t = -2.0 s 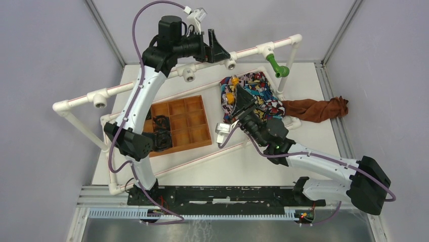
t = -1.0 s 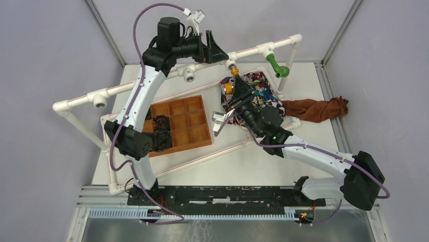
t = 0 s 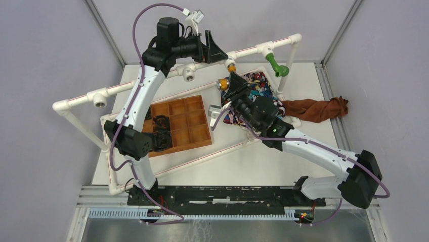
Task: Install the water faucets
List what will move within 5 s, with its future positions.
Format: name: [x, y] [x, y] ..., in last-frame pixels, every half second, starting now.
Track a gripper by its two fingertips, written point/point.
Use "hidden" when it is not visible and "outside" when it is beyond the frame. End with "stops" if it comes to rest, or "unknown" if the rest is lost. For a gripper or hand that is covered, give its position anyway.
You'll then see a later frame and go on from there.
robot's right gripper: [230, 76]/[230, 72] [230, 75]/[230, 71] [232, 74]/[232, 70] [232, 73]/[233, 69] [233, 73]/[233, 68] [233, 72]/[234, 67] [233, 71]/[234, 66] [232, 71]/[236, 65] [231, 73]/[237, 66] stops

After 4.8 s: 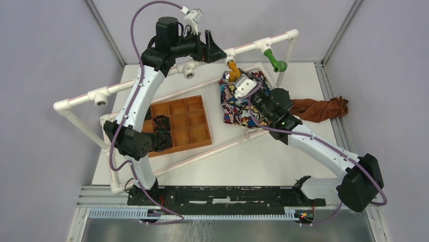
orange faucet: [233, 71] [233, 72] [233, 72] [232, 75] [234, 79] [238, 87] [246, 94] [244, 103] [242, 113] [240, 122] [236, 124]
robot's left gripper: [214, 52]/[226, 56] [214, 52]/[226, 56] [214, 52]/[226, 56] [213, 52]/[226, 55] [214, 53]/[226, 56] [213, 53]/[226, 56] [191, 42]/[208, 50] [196, 90]/[204, 108] [223, 109]/[230, 127] [230, 107]/[237, 124] [239, 109]/[243, 121]
robot's right gripper: [234, 73]/[239, 68] [238, 70]/[241, 66] [241, 67]/[243, 64] [242, 65]/[241, 64] [244, 68]/[243, 66] [245, 78]/[245, 76] [244, 93]/[248, 90] [236, 112]/[238, 109] [232, 127]/[233, 124] [230, 134]/[230, 131] [228, 136]/[228, 133]

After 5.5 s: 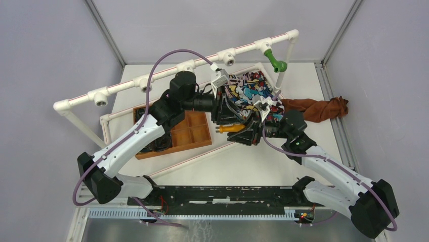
orange faucet: [232, 126] [231, 129] [230, 130] [228, 130] [227, 130] [233, 116] [241, 100] [240, 90] [235, 85] [231, 79] [231, 75]
robot's left gripper: [242, 113]/[244, 120] [240, 115]/[241, 122] [239, 115]/[240, 122] [237, 116]/[239, 123] [237, 117]/[238, 125] [236, 118]/[237, 125] [230, 94]/[237, 111] [212, 41]/[228, 51] [216, 39]/[229, 42] [218, 49]/[229, 50] [217, 50]/[228, 51]
robot's right gripper: [228, 137]/[228, 134] [230, 144]/[231, 127] [228, 143]/[225, 128] [226, 139]/[223, 127] [221, 135]/[221, 132] [221, 136]/[220, 132] [228, 114]/[230, 109] [242, 87]/[247, 81] [236, 84]/[238, 79] [234, 78]/[234, 73] [233, 72]/[233, 68]

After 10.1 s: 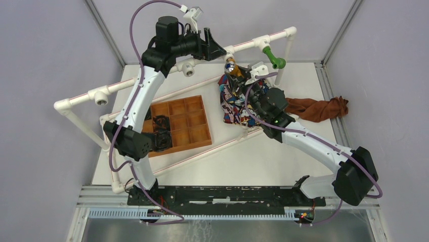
robot's left gripper: [215, 50]/[226, 52] [213, 49]/[226, 51] [212, 48]/[225, 50] [210, 47]/[225, 50] [200, 43]/[216, 45] [195, 41]/[211, 44] [209, 55]/[223, 61] [214, 57]/[228, 56] [224, 60]/[236, 59] [228, 63]/[238, 62] [230, 63]/[237, 62]

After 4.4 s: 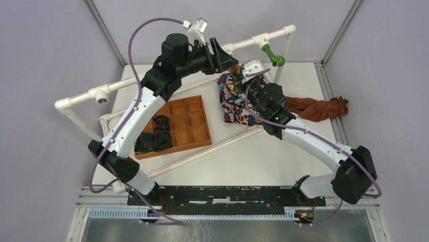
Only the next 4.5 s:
orange faucet: [233, 66] [234, 67] [234, 67] [234, 67] [233, 67] [233, 67] [231, 67] [230, 69] [229, 72] [235, 75]
robot's left gripper: [228, 63]/[238, 61] [230, 63]/[237, 62] [230, 64]/[237, 63] [229, 64]/[236, 63] [229, 64]/[236, 63] [228, 64]/[236, 63] [215, 59]/[231, 57] [198, 45]/[216, 43] [205, 46]/[222, 44] [211, 50]/[226, 50]
robot's right gripper: [232, 68]/[238, 65] [232, 68]/[238, 65] [231, 69]/[242, 62] [233, 76]/[250, 60] [228, 77]/[238, 64] [232, 68]/[235, 64] [231, 67]/[235, 63] [232, 68]/[234, 63] [232, 71]/[231, 68] [238, 76]/[238, 72]

